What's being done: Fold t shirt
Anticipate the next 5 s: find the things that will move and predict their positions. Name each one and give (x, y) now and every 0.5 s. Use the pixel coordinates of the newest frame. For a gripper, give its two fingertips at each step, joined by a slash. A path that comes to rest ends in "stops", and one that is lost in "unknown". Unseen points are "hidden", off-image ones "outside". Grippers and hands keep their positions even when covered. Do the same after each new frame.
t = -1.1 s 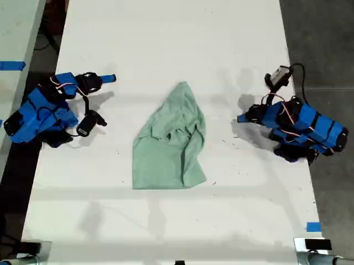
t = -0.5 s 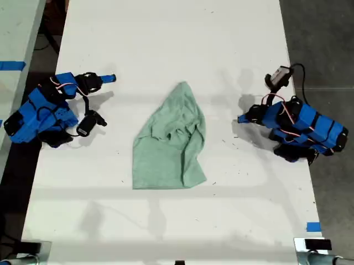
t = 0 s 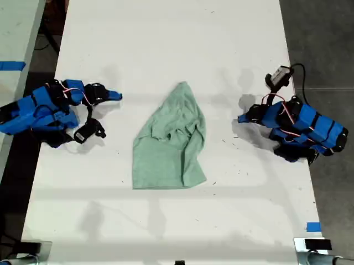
robot's left gripper: (121, 94)/(121, 94) (135, 147)/(136, 147) (140, 160)/(146, 161) (138, 156)/(138, 157) (166, 159)/(167, 159) (180, 153)/(187, 156) (164, 107)/(164, 107) (119, 80)/(119, 80) (117, 78)/(117, 78) stops

